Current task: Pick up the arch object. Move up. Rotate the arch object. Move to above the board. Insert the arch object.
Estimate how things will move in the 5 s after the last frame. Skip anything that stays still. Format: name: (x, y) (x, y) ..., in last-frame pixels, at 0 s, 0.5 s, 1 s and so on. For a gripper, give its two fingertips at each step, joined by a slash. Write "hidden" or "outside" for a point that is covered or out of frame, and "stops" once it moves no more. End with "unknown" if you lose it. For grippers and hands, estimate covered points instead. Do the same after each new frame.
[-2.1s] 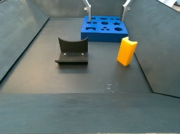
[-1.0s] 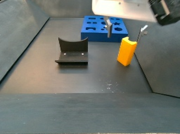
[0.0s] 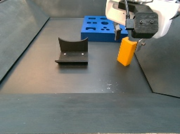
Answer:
yellow arch block: (127, 51) (127, 51) (127, 52) (128, 52) (128, 52) (128, 52) (127, 51) (127, 48) (128, 42) (125, 33) (123, 22)
gripper: (118, 40)/(136, 49) (117, 43)/(134, 52) (124, 47)/(141, 57) (120, 44)/(136, 54) (122, 46)/(138, 57) (125, 49)/(132, 54) (125, 48)/(132, 53) (123, 46)/(130, 51) (125, 40)/(132, 45) (123, 30)/(130, 35) (120, 18)/(128, 23)

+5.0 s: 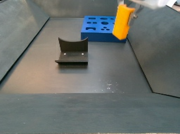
yellow arch block: (123, 22) (123, 10) (126, 2) (126, 3) (125, 3) (125, 3) (125, 2) (125, 2) (126, 3) (126, 8) (126, 13)
gripper: (120, 18)/(128, 23) (121, 7)/(129, 11) outside/(132, 0) outside/(132, 2) outside/(130, 2) outside/(128, 1) outside/(126, 1) outside/(124, 1) outside/(122, 0) (133, 0)/outside (132, 10)/(121, 10)

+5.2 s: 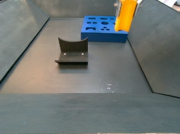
yellow arch block: (125, 15) (124, 23) (122, 31) (120, 39) (119, 43) stops
gripper: (130, 16)/(120, 15) (128, 26)/(118, 26) (126, 34)/(116, 34) (124, 39)/(115, 39) (127, 44)/(111, 44) (129, 38)/(109, 38) (132, 28)/(111, 28) (132, 26)/(113, 28) (129, 24)/(115, 29) (126, 23)/(119, 31) (122, 23)/(123, 32)

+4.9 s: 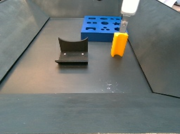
yellow arch block: (119, 44) (119, 44) (119, 44) (119, 44) (119, 44) (119, 44) (119, 44) (119, 44) (119, 43) (119, 37) (120, 27)
gripper: (123, 23)/(122, 31) (119, 22)/(126, 32) (116, 23)/(130, 31) (113, 23)/(133, 30) (112, 25)/(134, 29) (111, 26)/(133, 28) (111, 30)/(133, 31) (110, 38)/(131, 39) (113, 43)/(125, 44) (114, 38)/(123, 38) (115, 26)/(125, 26)

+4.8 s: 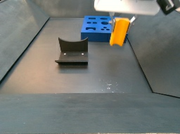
yellow arch block: (120, 32) (121, 19) (121, 7) (124, 1) hidden hidden hidden hidden hidden (93, 0) (92, 3)
gripper: (114, 31)/(124, 31) (115, 19)/(125, 20) (116, 5)/(127, 6) outside outside outside outside outside outside outside (87, 0)/outside

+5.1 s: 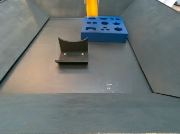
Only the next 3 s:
yellow arch block: (92, 4) (92, 16) (90, 18) (91, 18) (92, 19) (90, 23) (90, 28)
gripper: (87, 3)/(95, 3) (87, 15)/(95, 15) (86, 17)/(93, 17) (88, 18)/(95, 17) (88, 17)/(95, 17) (86, 23)/(93, 24) (86, 27)/(93, 28)

